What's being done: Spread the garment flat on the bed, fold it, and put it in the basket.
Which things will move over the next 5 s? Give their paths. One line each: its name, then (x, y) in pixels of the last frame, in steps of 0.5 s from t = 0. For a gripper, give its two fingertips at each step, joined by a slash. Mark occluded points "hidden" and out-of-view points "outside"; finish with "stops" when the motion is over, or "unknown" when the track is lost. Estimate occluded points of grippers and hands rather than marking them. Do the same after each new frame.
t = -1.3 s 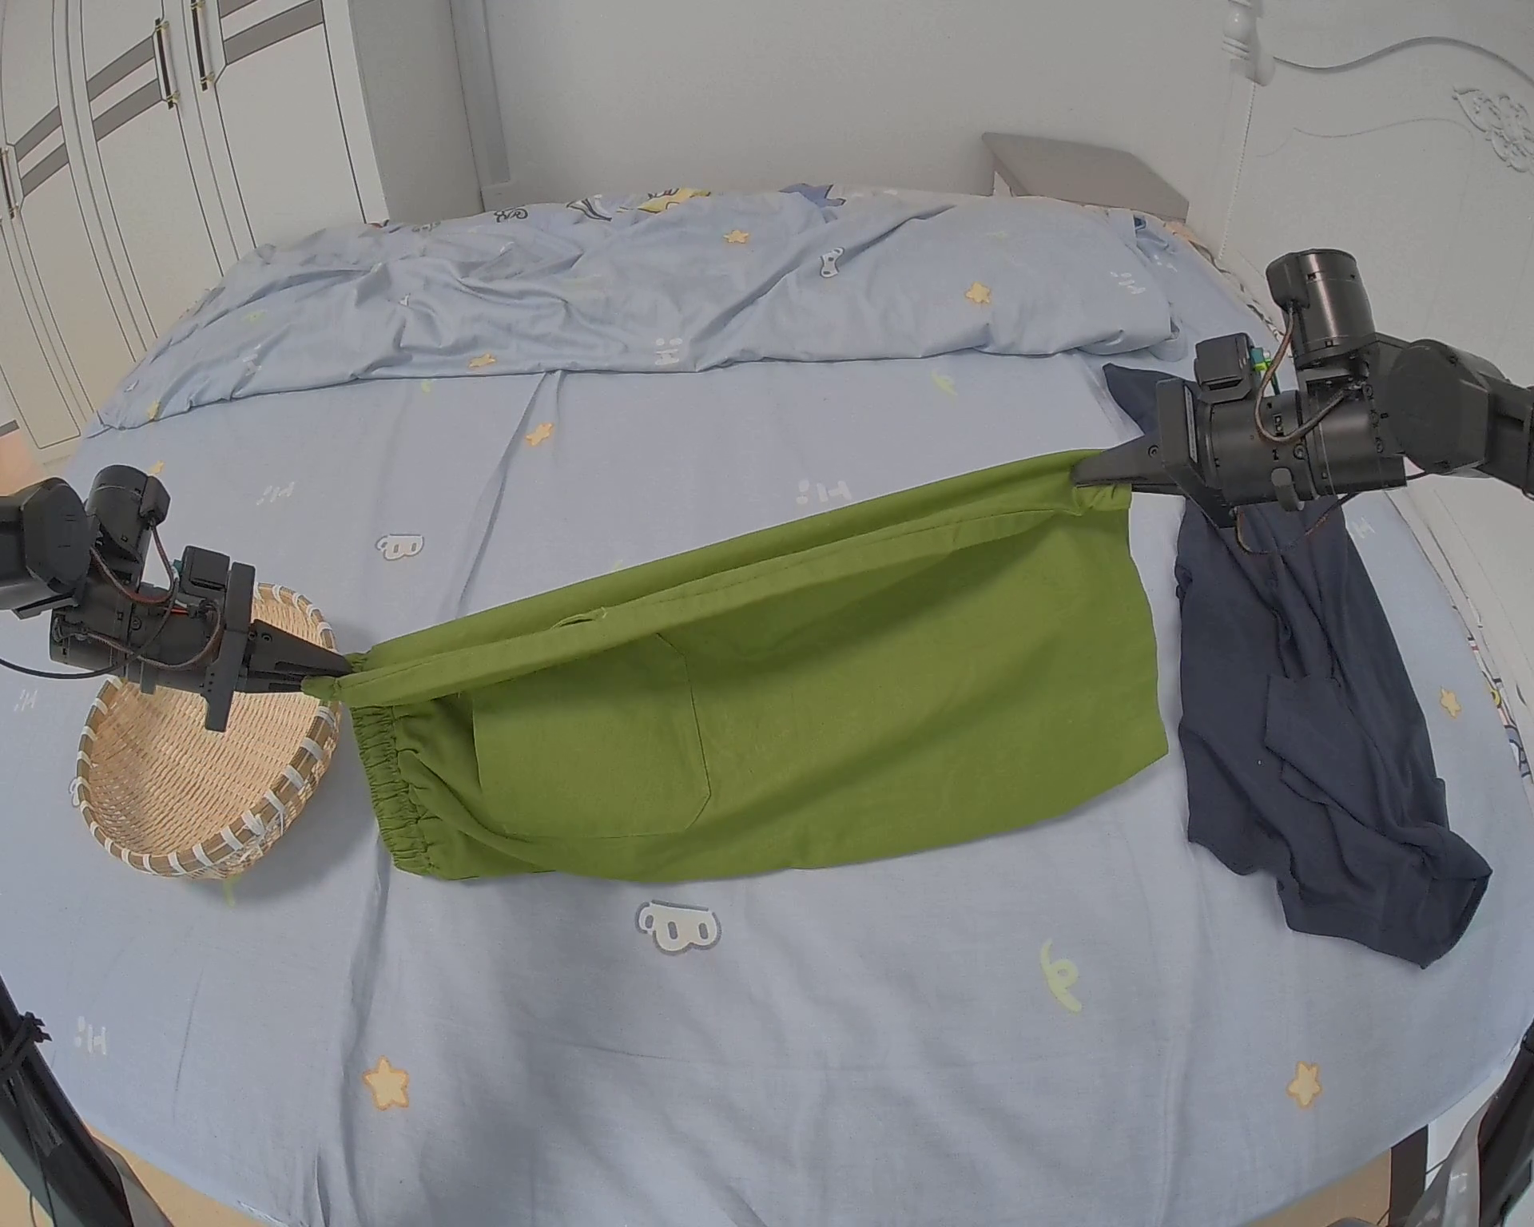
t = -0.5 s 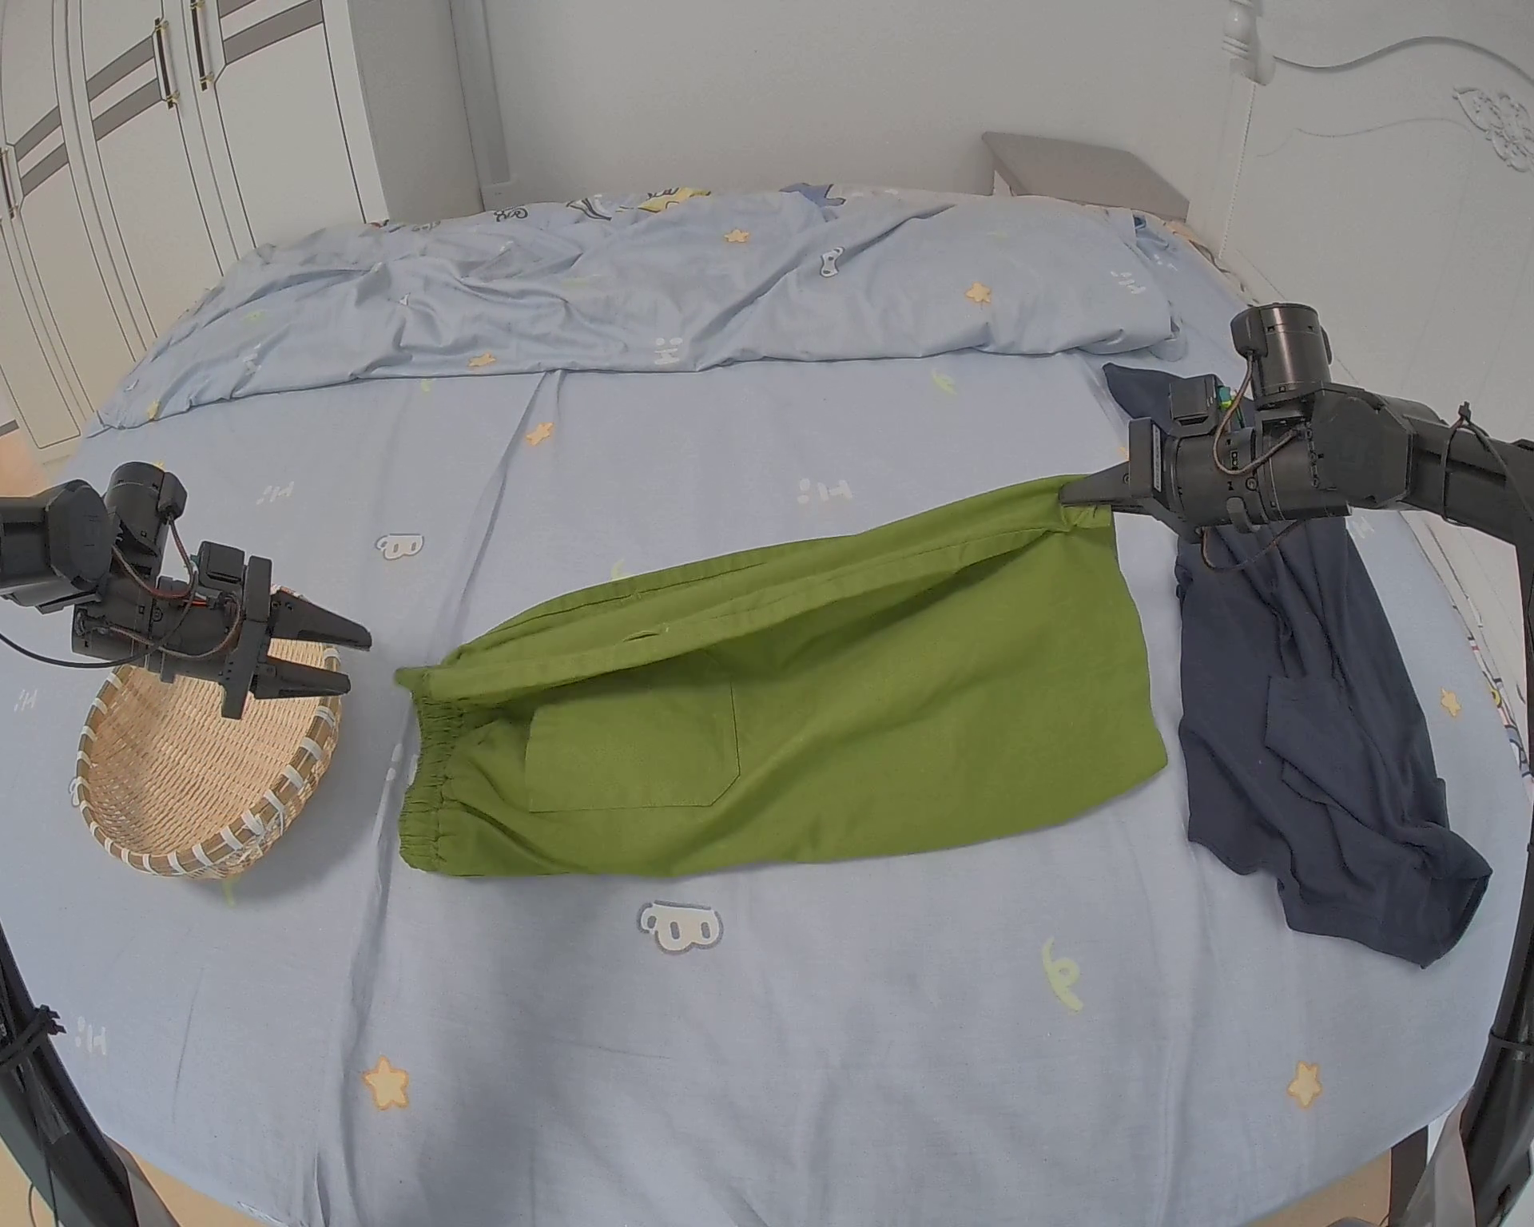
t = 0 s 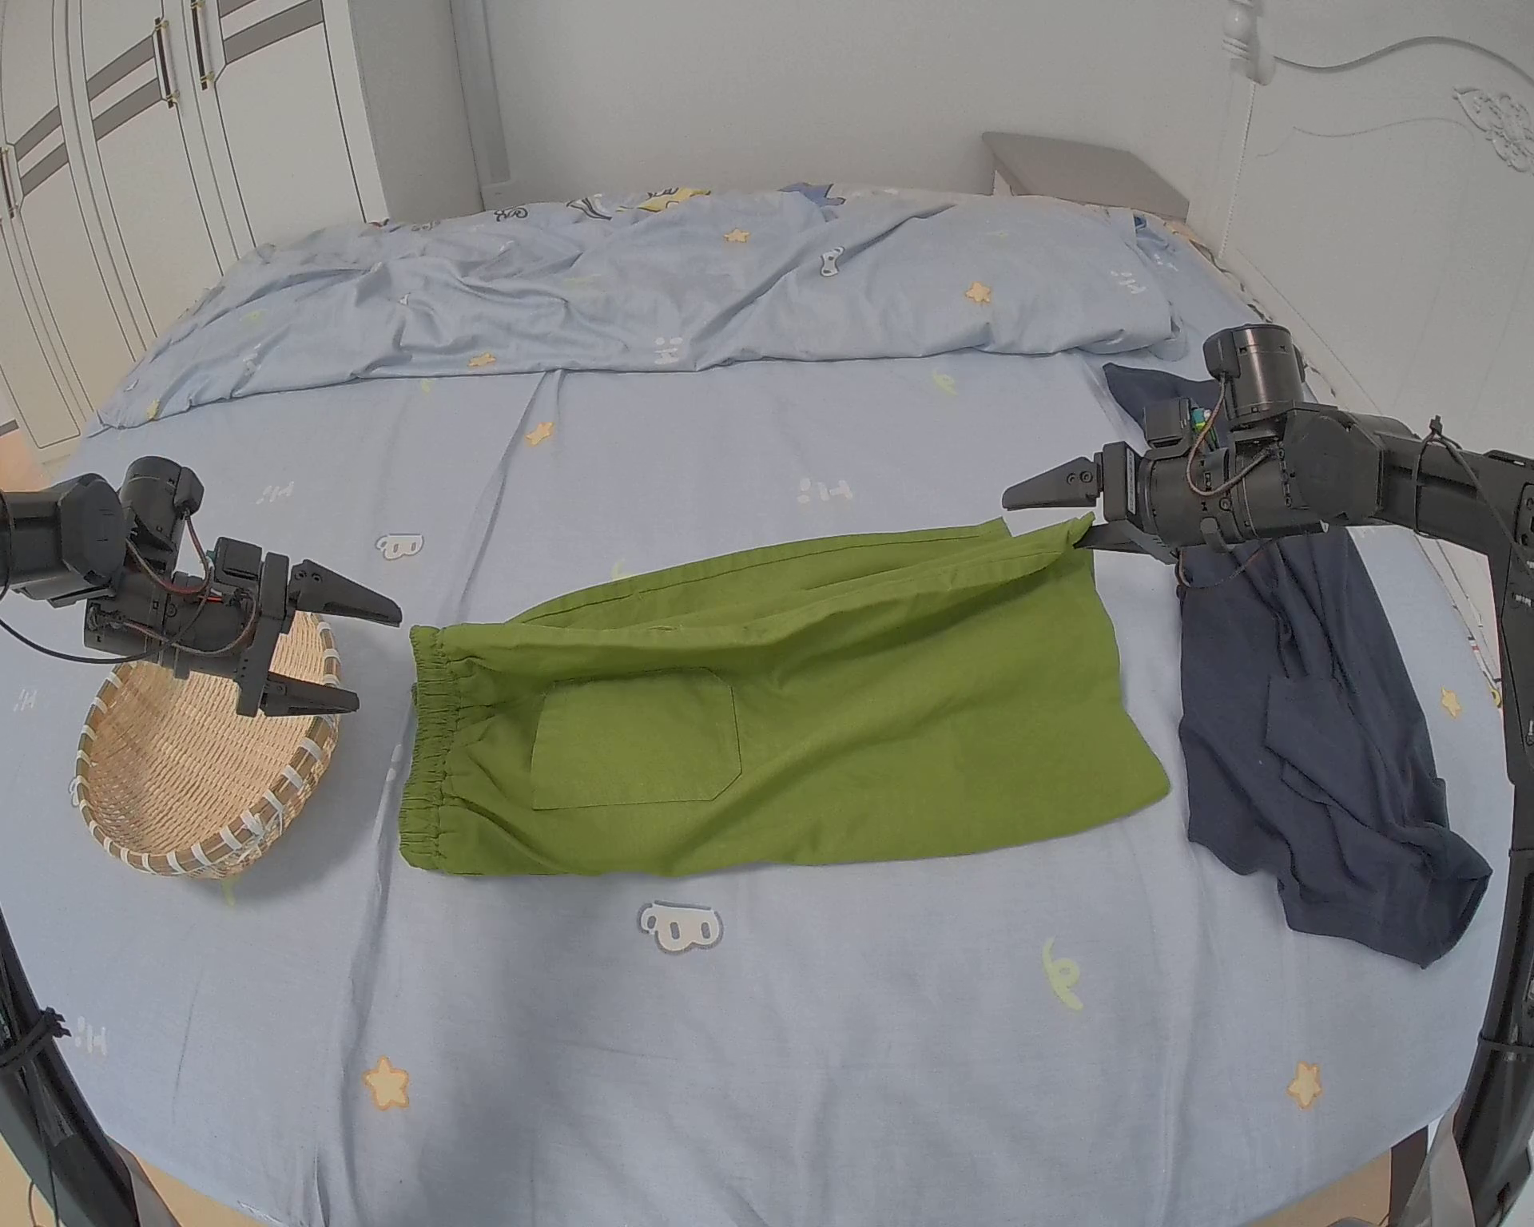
robot's left gripper: (352, 694)/(391, 611) (473, 661)/(521, 577) (501, 626)/(544, 535) (466, 645)/(503, 552) (463, 590)/(503, 492) (614, 603)/(675, 510) (686, 747)/(757, 661) (615, 801)/(689, 713) (605, 747)/(687, 675) (620, 596)/(694, 590) (680, 601)/(766, 580)
robot's right gripper: (1002, 506)/(1068, 542) (992, 501)/(1060, 541) (974, 501)/(1043, 541) (973, 501)/(1042, 541) (963, 495)/(1028, 561) (950, 473)/(1010, 552) (958, 428)/(1018, 509) (973, 445)/(1032, 520) (982, 471)/(1040, 540) (1009, 564)/(1067, 607) (1071, 612)/(1122, 640)

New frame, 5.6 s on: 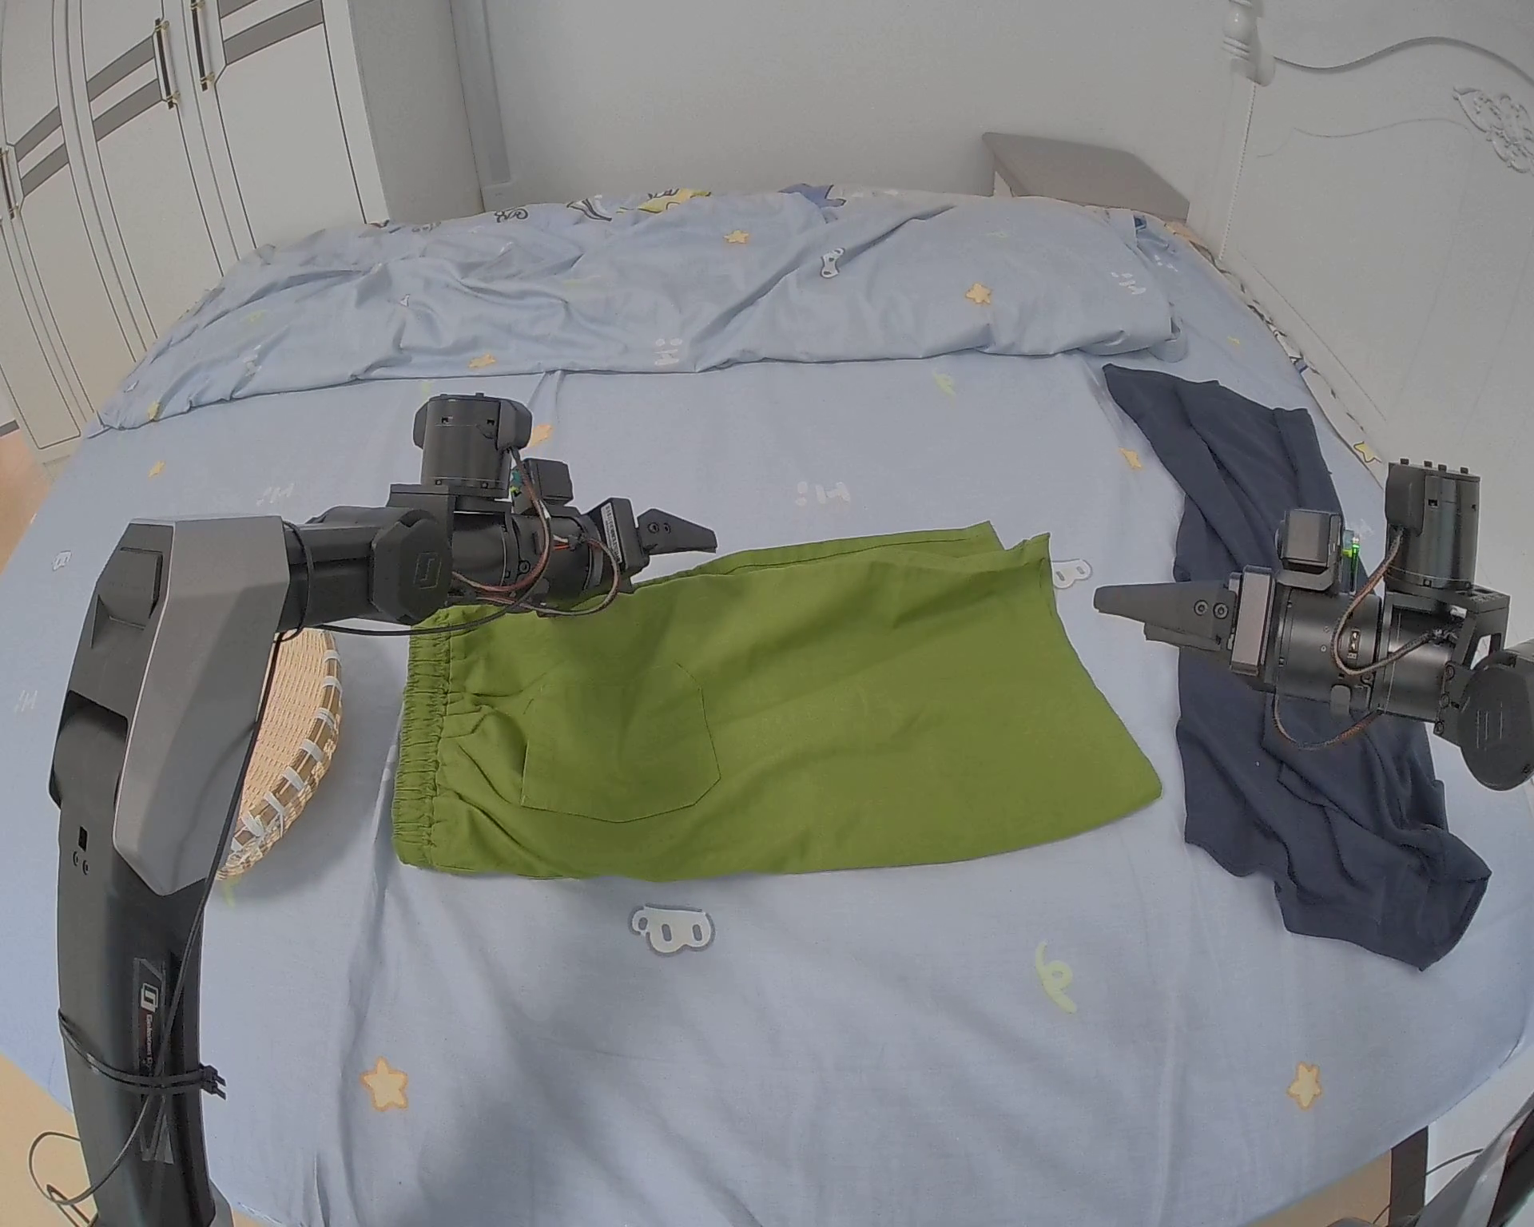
green shorts: (765, 712) (762, 709) (762, 709) (762, 709) (762, 709) (762, 709) (765, 709) (752, 712) (729, 712) stops
robot's left gripper: (625, 576)/(704, 536) (568, 543)/(650, 494) (455, 712)/(523, 646) (373, 781)/(420, 712) (402, 803)/(454, 750) (435, 803)/(484, 748) (447, 775)/(458, 757) (429, 768)/(433, 757) (388, 732)/(391, 721) stops
robot's right gripper: (1091, 603)/(1139, 629) (1097, 594)/(1144, 619) (1096, 591)/(1143, 617) (1061, 632)/(1109, 652) (1052, 641)/(1101, 660) (1044, 648)/(1094, 665) (1067, 626)/(1117, 650) (1093, 683)/(1151, 718) (1066, 752)/(1126, 784) (1041, 775)/(1089, 819) (1043, 763)/(1087, 807)

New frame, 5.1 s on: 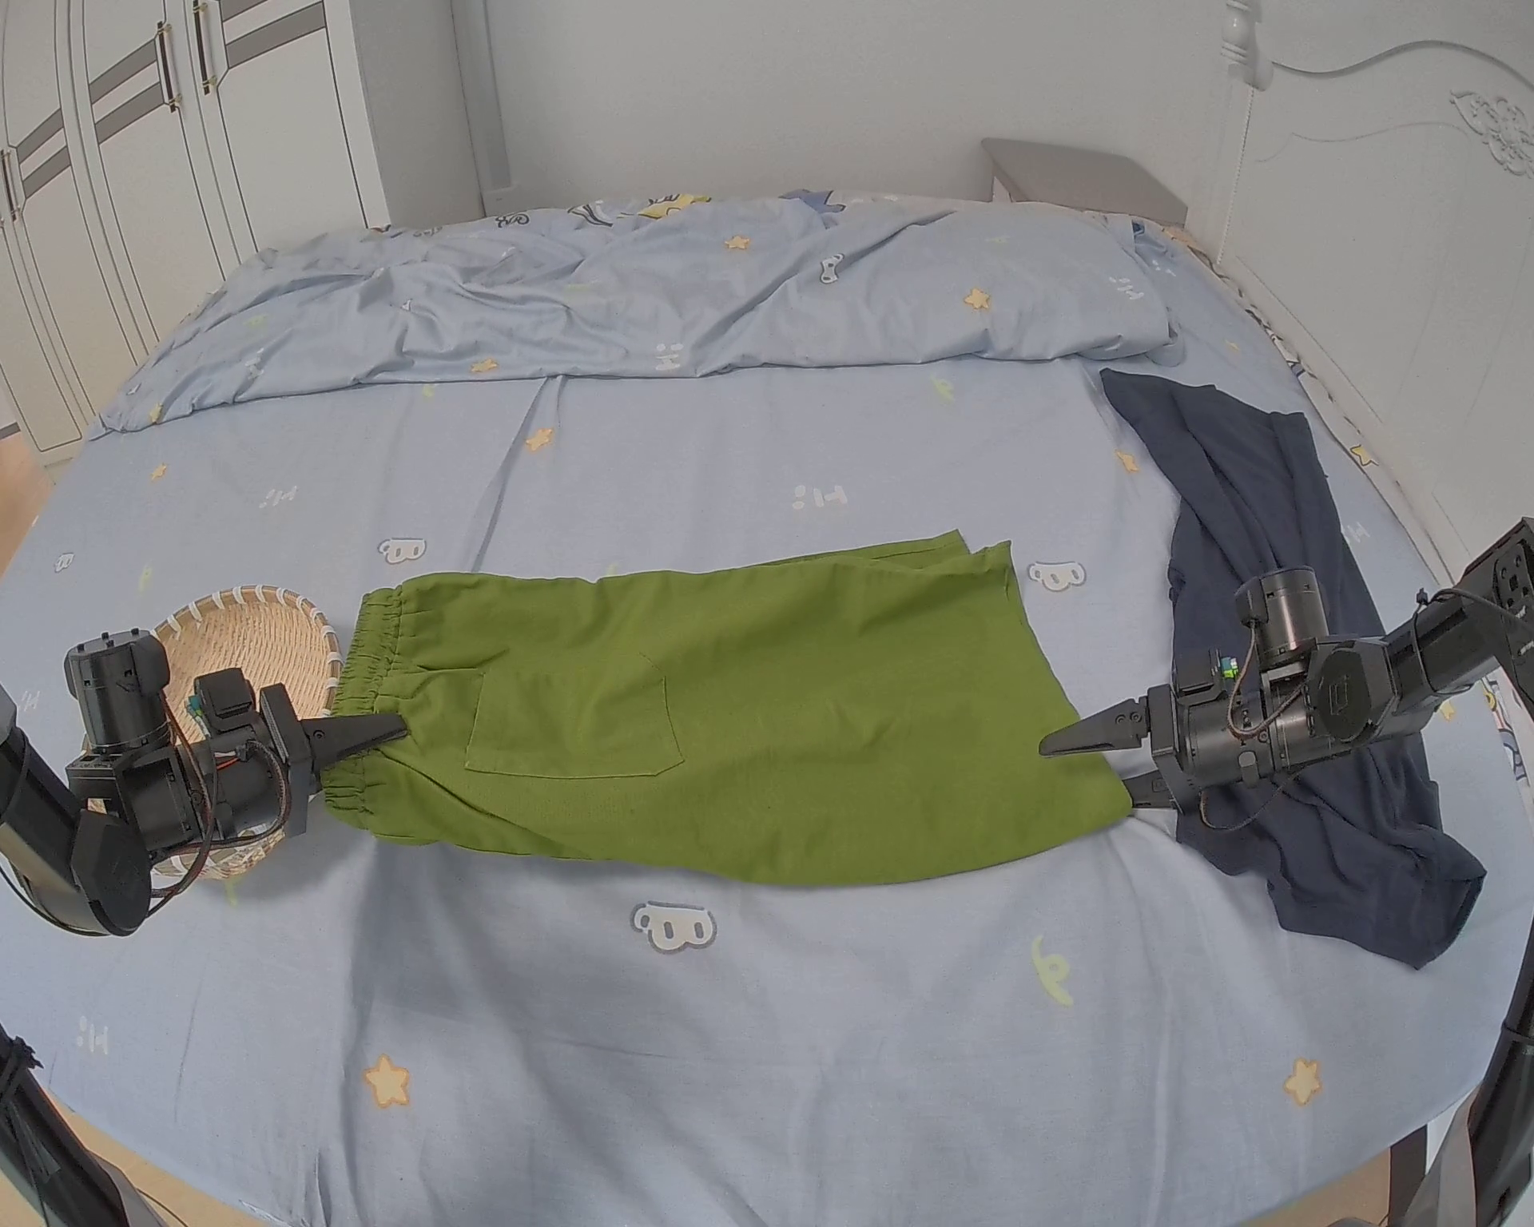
green shorts: (726, 712) (726, 714) (753, 757) (762, 915) (755, 999) (736, 1000) (708, 991) (664, 982) (669, 980) (739, 980) (825, 994)
robot's left gripper: (387, 728)/(390, 716) (389, 729)/(392, 718) (399, 786)/(403, 773) (365, 908)/(372, 902) (351, 1009)/(359, 1006) (346, 1006)/(354, 1003) (310, 916)/(322, 917) (224, 882)/(236, 886) (311, 904)/(325, 913) (529, 873)/(554, 889) (786, 988)/(816, 1010)
robot's right gripper: (1048, 759)/(1091, 803) (1074, 782)/(1078, 786) (1117, 784)/(1121, 789) (1173, 1021)/(1176, 1022) (1165, 1114)/(1170, 1112) (1152, 1088)/(1193, 1071) (1184, 859)/(1235, 862) (1188, 850)/(1238, 850) (1183, 855)/(1233, 853) (1175, 868)/(1226, 864) (1172, 872)/(1224, 868)

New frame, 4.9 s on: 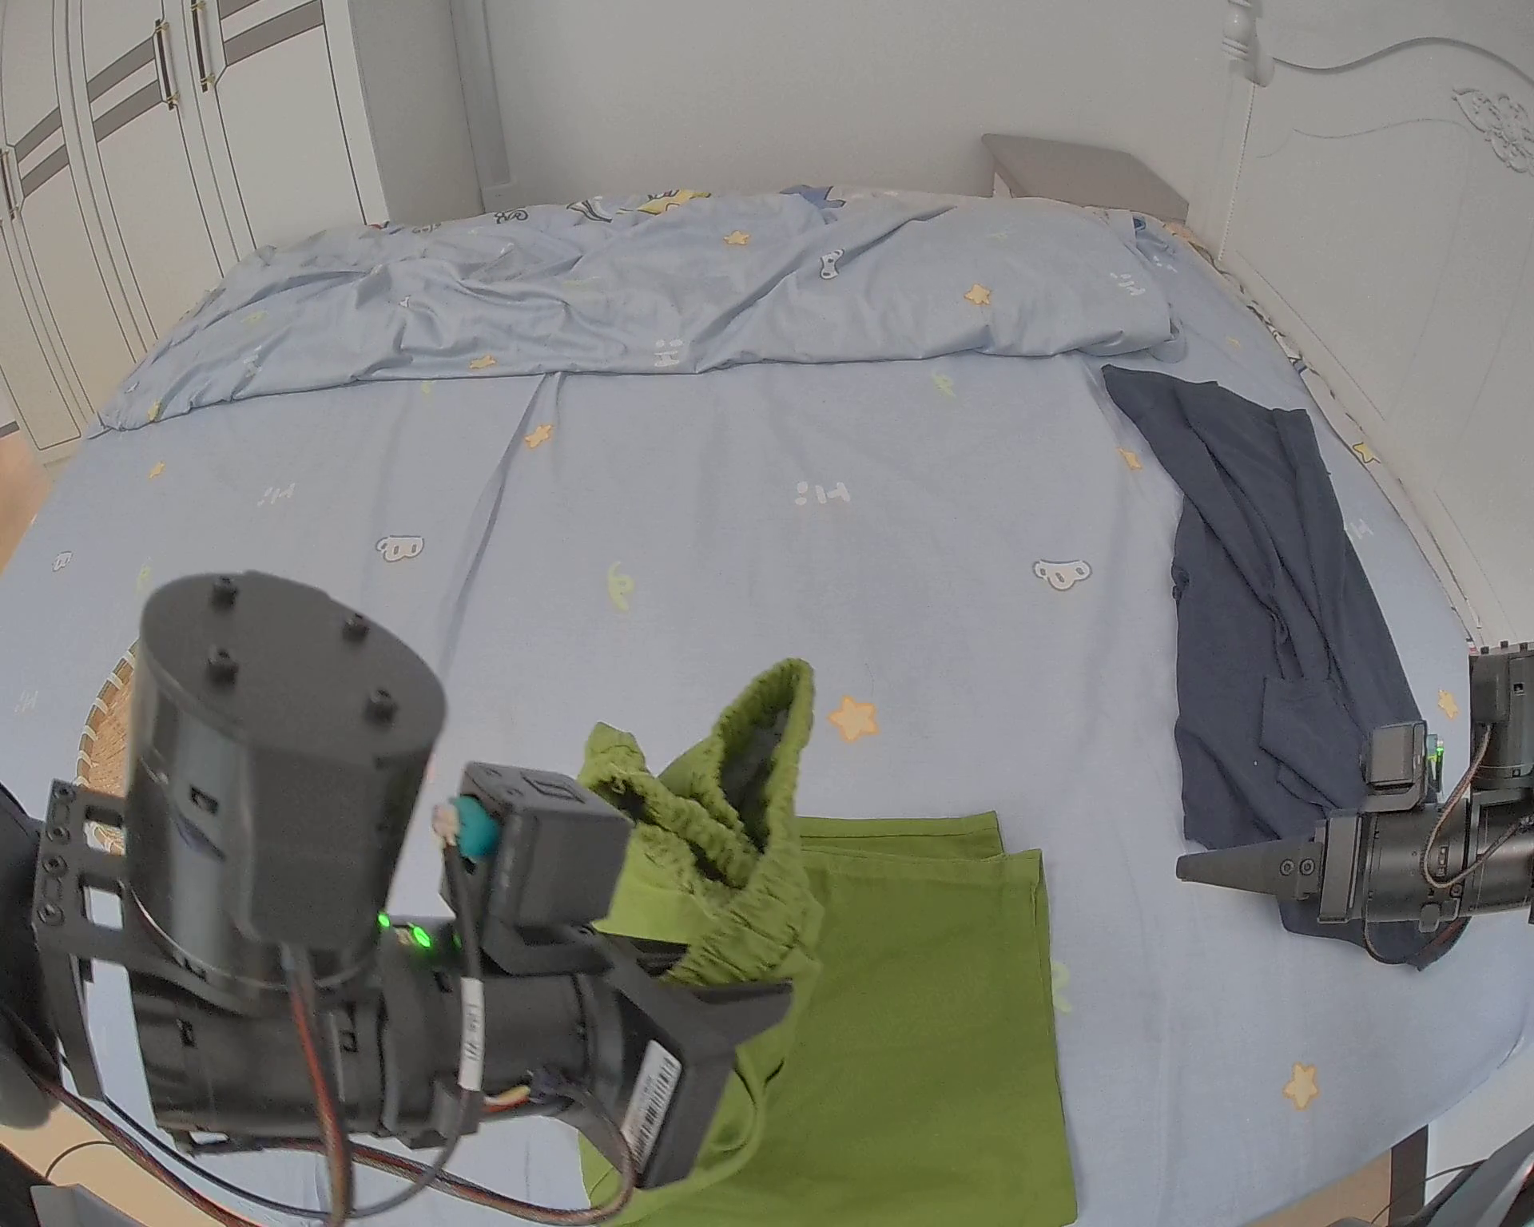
green shorts: (817, 987) (847, 1009) (862, 1017) (868, 1021) (868, 1021) (868, 1021) (871, 1023) (867, 1025) (808, 1018) (713, 987) (673, 955)
robot's left gripper: (744, 956)/(774, 977) (899, 1066)/(926, 1088) (995, 1074)/(1021, 1092) (965, 1020)/(1128, 1115) (729, 896)/(876, 918) (593, 956)/(676, 958) (701, 994)/(787, 984) (779, 1022)/(786, 1021) (711, 984)/(718, 982) (610, 888)/(616, 885) (602, 879)/(609, 876)

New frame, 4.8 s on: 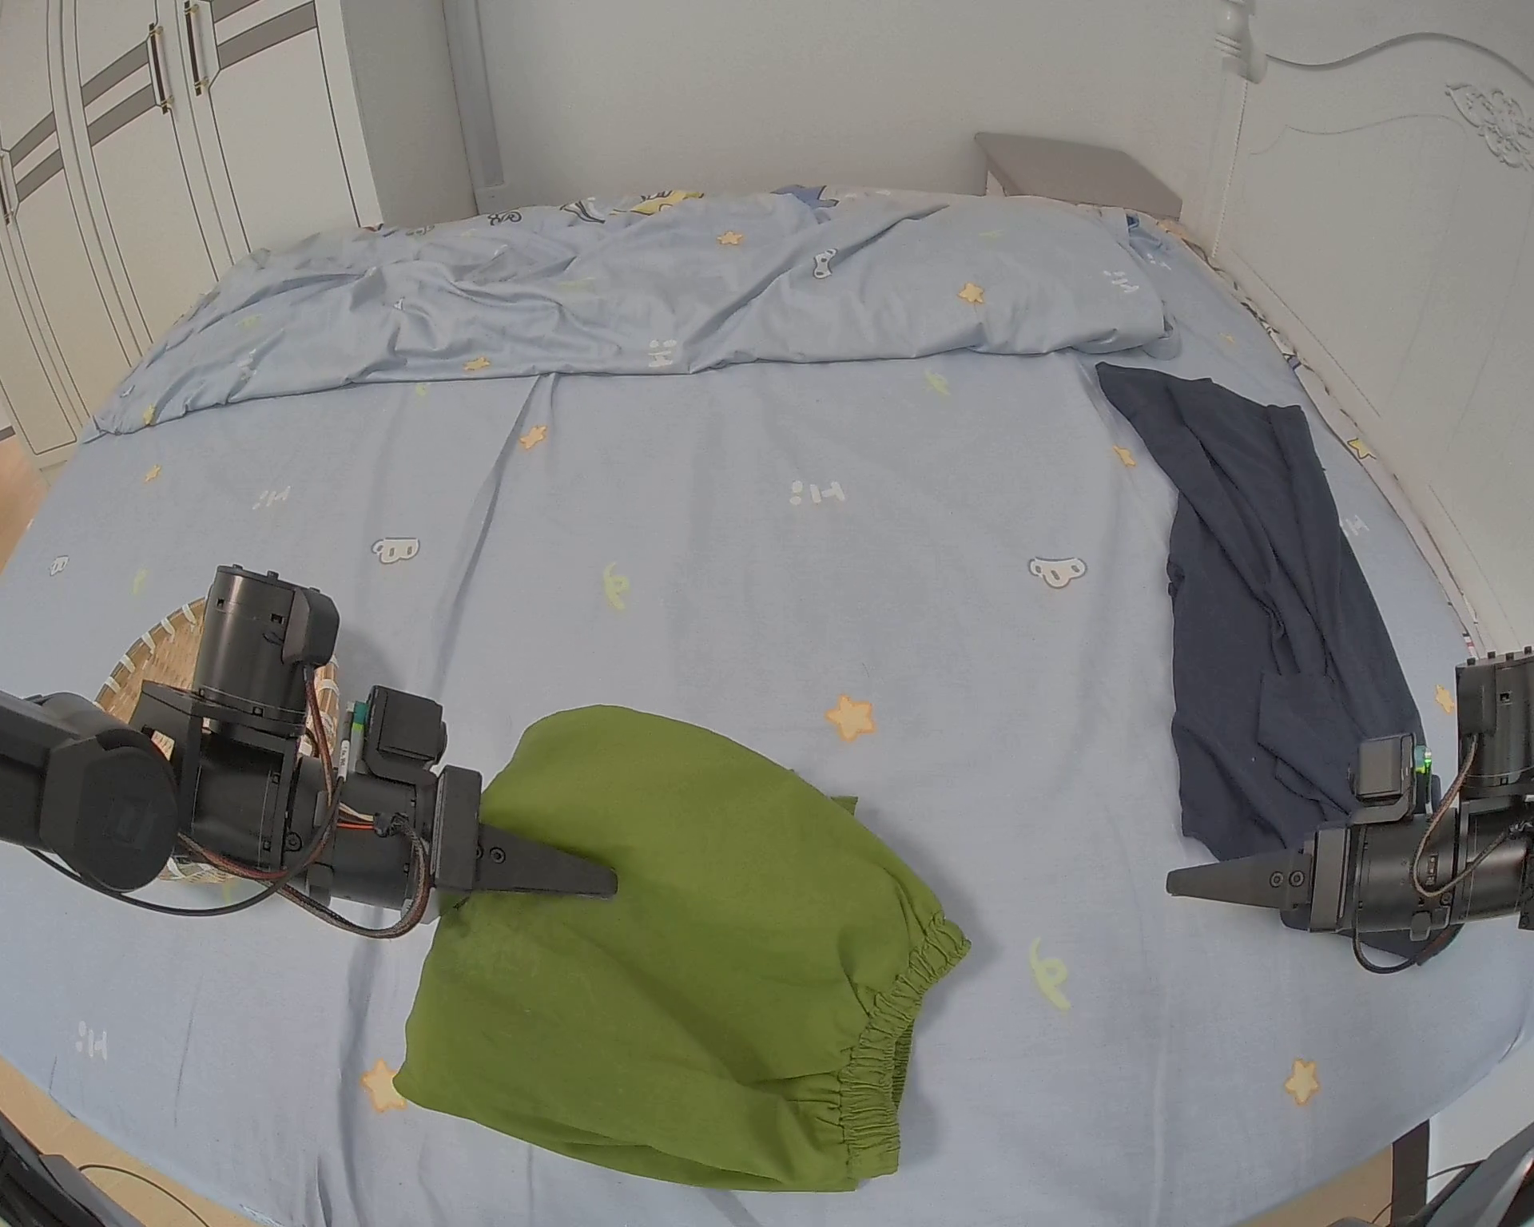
green shorts: (678, 954) (665, 956) (651, 959) (638, 961) (529, 824) (420, 687) (381, 664) (390, 717) (392, 738) stops
robot's left gripper: (597, 872)/(604, 869) (608, 886)/(614, 884) (621, 899)/(628, 898) (607, 877)/(616, 877) (520, 603)/(528, 602) (325, 444)/(332, 438) (270, 647)/(276, 642) (308, 742)/(314, 738) (315, 769)/(328, 760) (258, 737)/(332, 685) (187, 667)/(271, 614)

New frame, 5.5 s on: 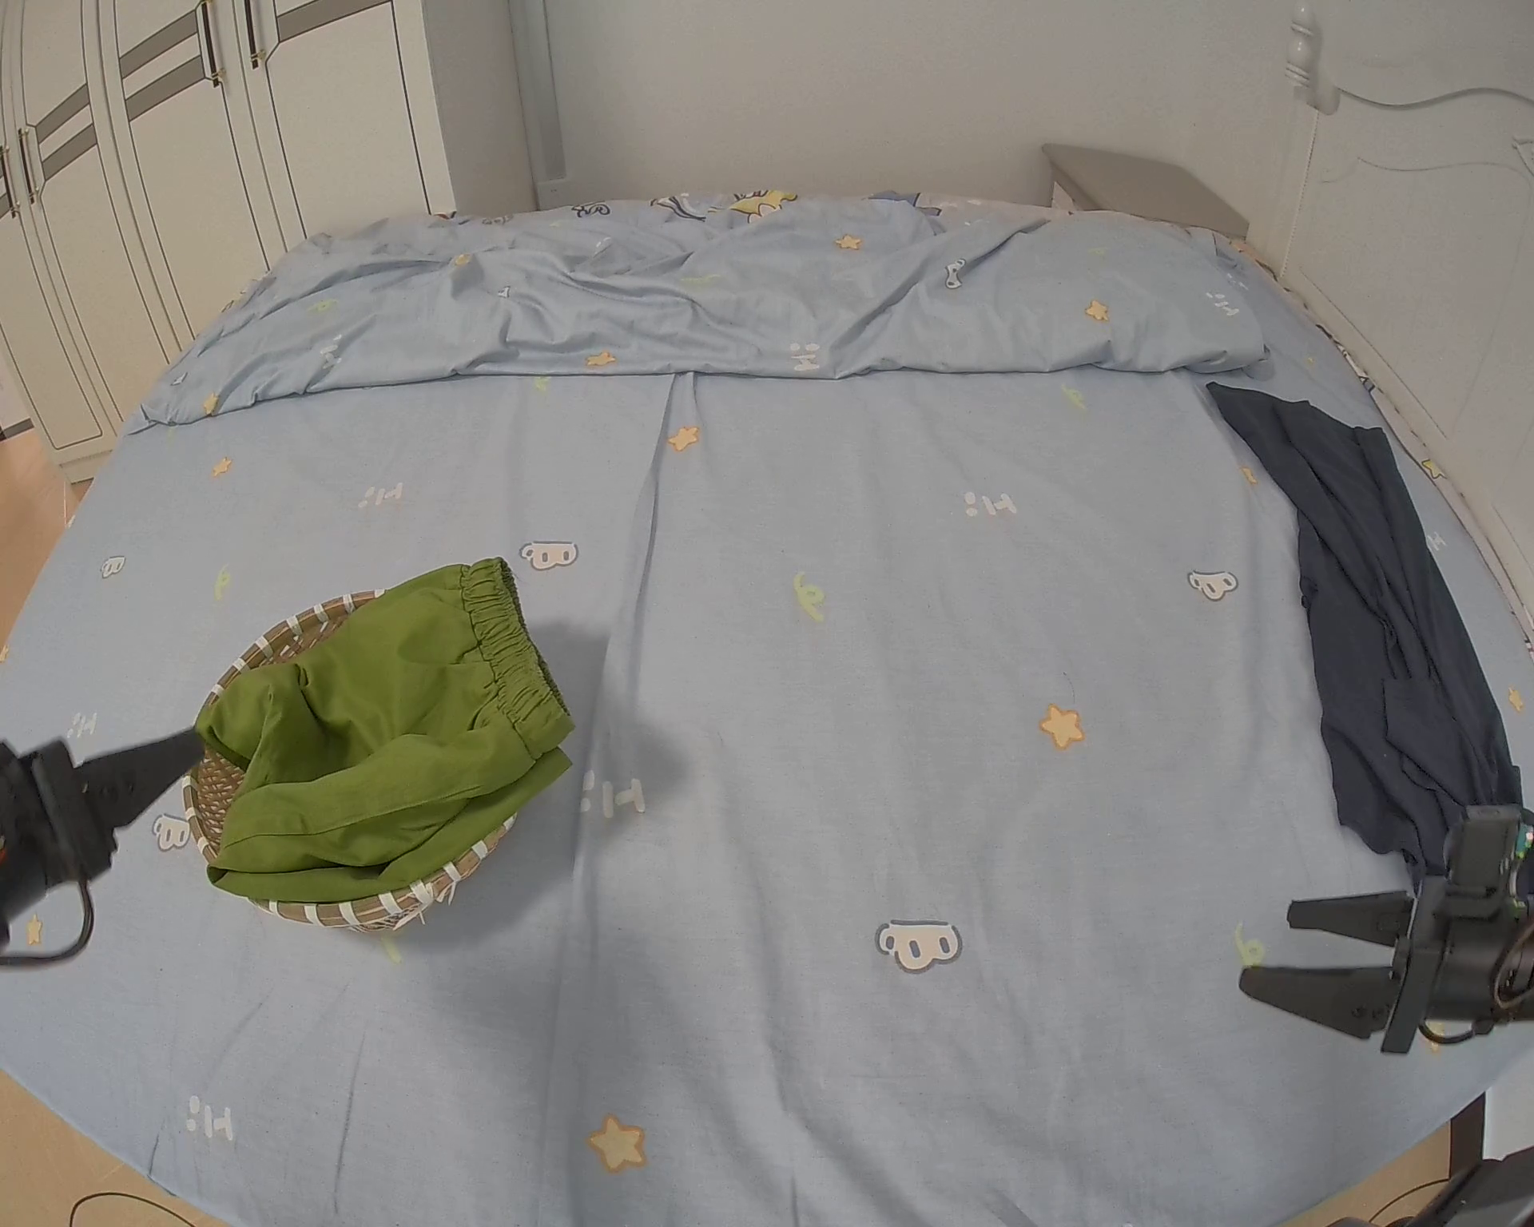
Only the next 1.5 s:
robot's left gripper: (97, 756)/(187, 729) (61, 983)/(143, 1015) (52, 1021)/(150, 1064) (76, 1030)/(188, 1098)
robot's right gripper: (1236, 981)/(1283, 912) (1301, 1166)/(1348, 1055) (1398, 1088)/(1459, 996) (1465, 993)/outside

